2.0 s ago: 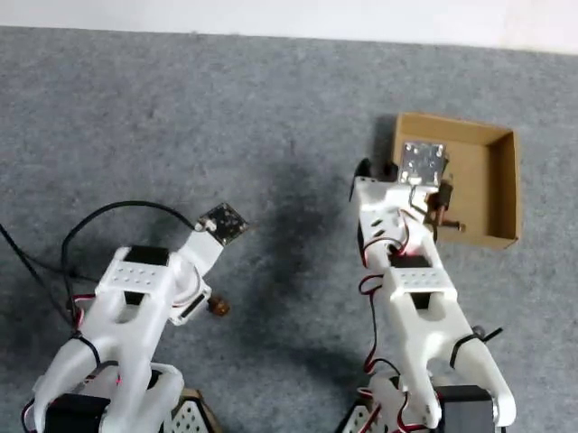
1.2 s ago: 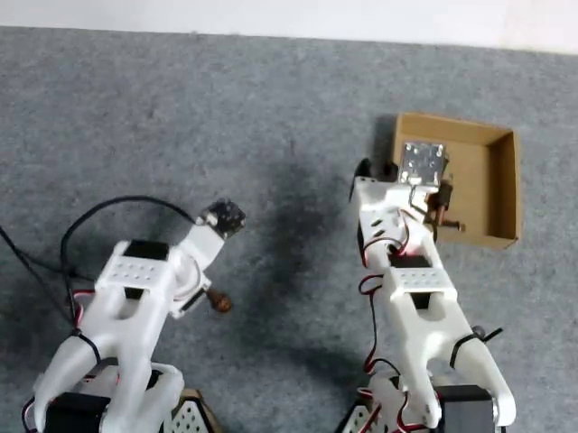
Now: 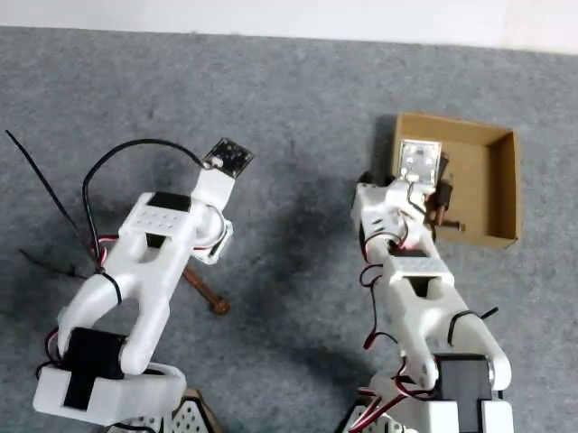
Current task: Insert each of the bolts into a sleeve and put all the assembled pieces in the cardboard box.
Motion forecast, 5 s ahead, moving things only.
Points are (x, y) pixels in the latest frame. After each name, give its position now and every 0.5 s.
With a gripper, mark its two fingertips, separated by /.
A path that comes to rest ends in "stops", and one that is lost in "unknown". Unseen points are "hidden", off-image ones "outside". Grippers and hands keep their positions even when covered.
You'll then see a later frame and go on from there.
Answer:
left gripper: (195, 234)/(219, 249) (173, 227)/(201, 239) (174, 220)/(202, 230) (134, 207)/(163, 206) (127, 202)/(155, 199) (105, 204)/(132, 198) stops
right gripper: (368, 172)/(390, 177) (368, 172)/(390, 177) (368, 172)/(390, 177) (368, 172)/(390, 177) (274, 217)/(294, 207) (210, 272)/(221, 253) (201, 245)/(225, 238) (199, 242)/(224, 242) (202, 244)/(226, 244) stops

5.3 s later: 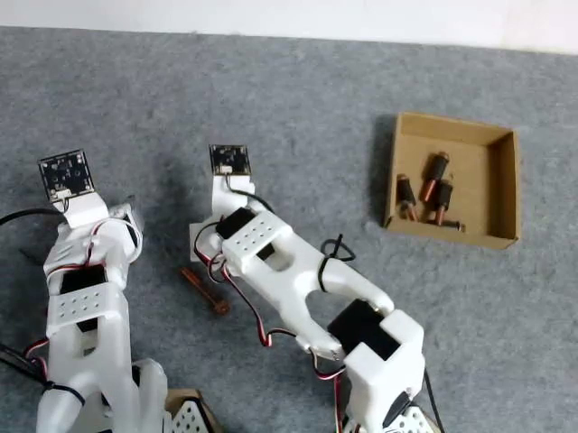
black sleeve: hidden hidden hidden hidden hidden (351, 186) (362, 189) (362, 188) (369, 188) (376, 188) (376, 188)
left gripper: (105, 204)/(133, 197) (105, 204)/(133, 197) (105, 204)/(133, 197) (105, 204)/(133, 197) (113, 207)/(141, 202) (132, 213)/(161, 214) (157, 229)/(176, 249) (173, 266)/(169, 304) (190, 278)/(180, 320) (204, 272)/(194, 316) (209, 272)/(200, 316)
right gripper: (202, 245)/(227, 245) (201, 244)/(222, 244) (204, 244)/(220, 244) (222, 229)/(238, 228) (289, 200)/(305, 203) (343, 184)/(359, 189) (354, 187)/(370, 192) (354, 186)/(370, 191) (360, 186)/(377, 190) (367, 186)/(384, 189) (367, 186)/(384, 189)

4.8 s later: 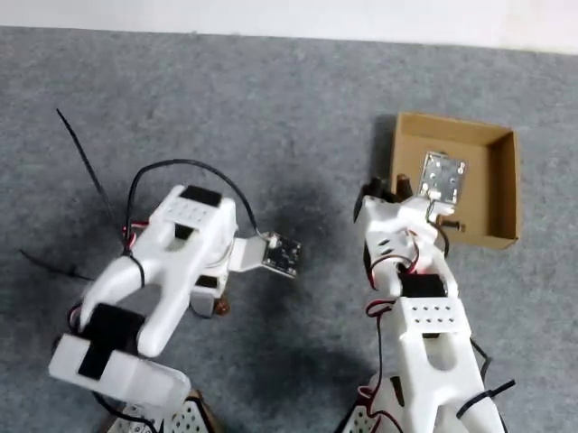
copper bolt: (205, 290) (205, 290) (206, 287) (213, 265) (219, 239) hidden hidden hidden hidden (152, 213) hidden
black sleeve: (376, 188) (376, 188) (376, 188) (376, 188) (376, 188) (376, 183) (375, 176) (371, 178) (367, 180) (361, 182) (350, 186)
left gripper: (209, 272)/(200, 316) (209, 272)/(200, 316) (206, 273)/(201, 298) (210, 258)/(207, 270) (211, 211)/(214, 221) (191, 187)/(199, 194) (168, 198)/(179, 203) (160, 192)/(176, 194) (152, 187)/(173, 185) (148, 191)/(172, 188) (151, 211)/(174, 209)
right gripper: (367, 186)/(384, 189) (367, 186)/(384, 189) (367, 186)/(384, 189) (367, 186)/(384, 189) (367, 186)/(384, 189) (367, 180)/(385, 184) (366, 173)/(384, 176) (362, 176)/(380, 178) (357, 179)/(376, 179) (351, 182)/(370, 182) (340, 187)/(359, 186)

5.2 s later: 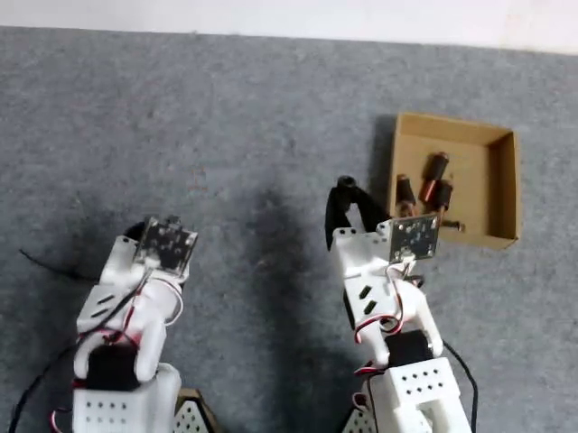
left gripper: (152, 219)/(174, 217) (163, 219)/(185, 230) (163, 219)/(185, 230) (163, 218)/(184, 229) (163, 218)/(184, 229) (163, 219)/(184, 231) (163, 220)/(184, 231) (166, 221)/(182, 230) (169, 223)/(180, 230) (164, 212)/(174, 217) (142, 198)/(152, 202)

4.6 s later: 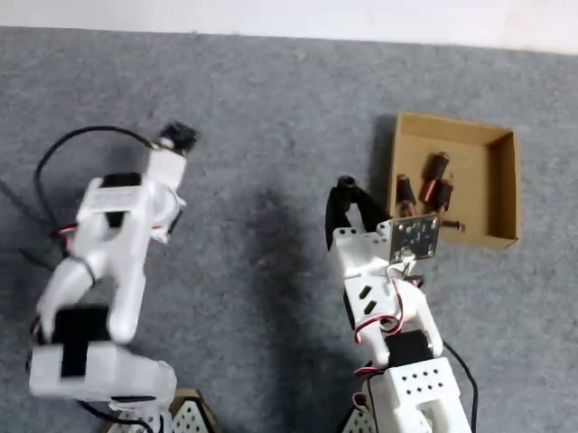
copper bolt: hidden hidden hidden (133, 183) (187, 175) (229, 184) (238, 188) (250, 192) (251, 192) (255, 195) (261, 200)
black sleeve: (346, 188) (346, 188) (330, 193) (317, 198) (313, 202) (296, 219) (293, 211) (286, 218) (286, 220) (284, 223) (281, 227)
left gripper: (163, 209)/(172, 214) (137, 196)/(147, 199) (126, 188)/(138, 188) (127, 179)/(142, 175) (178, 168)/(198, 164) (219, 177)/(240, 174) (223, 182)/(244, 177) (234, 184)/(255, 180) (234, 184)/(256, 180) (238, 187)/(259, 183) (244, 191)/(265, 188)
right gripper: (336, 189)/(355, 188) (336, 189)/(355, 188) (319, 194)/(339, 191) (306, 198)/(326, 193) (302, 203)/(322, 197) (286, 220)/(305, 210) (281, 214)/(302, 201) (273, 223)/(293, 207) (273, 224)/(293, 208) (272, 226)/(291, 211) (268, 230)/(286, 215)

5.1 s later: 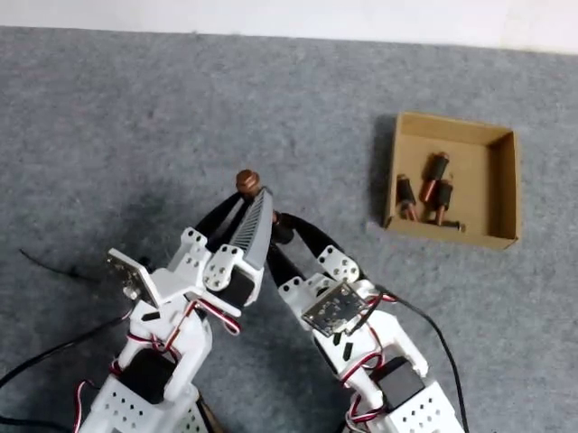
copper bolt: (262, 201) (275, 217) (275, 217) (280, 223) (285, 226) (292, 221) (326, 206) (393, 184) (447, 133) hidden hidden
black sleeve: (280, 227) (281, 227) (281, 227) (283, 227) (285, 226) (293, 221) (326, 207) (393, 185) (446, 135) hidden hidden
left gripper: (245, 192)/(266, 189) (257, 208)/(277, 206) (257, 208)/(277, 206) (244, 201)/(283, 202) (229, 194)/(278, 195) (202, 187)/(233, 186) (178, 186)/(185, 189) (180, 193)/(187, 196) stops
right gripper: (267, 231)/(285, 216) (269, 231)/(288, 216) (269, 231)/(288, 216) (270, 231)/(290, 215) (271, 228)/(292, 213) (279, 221)/(299, 206) (313, 204)/(335, 194) (379, 179)/(401, 179) (436, 136)/(458, 142) (439, 149)/(465, 157) (410, 162)/(436, 168)

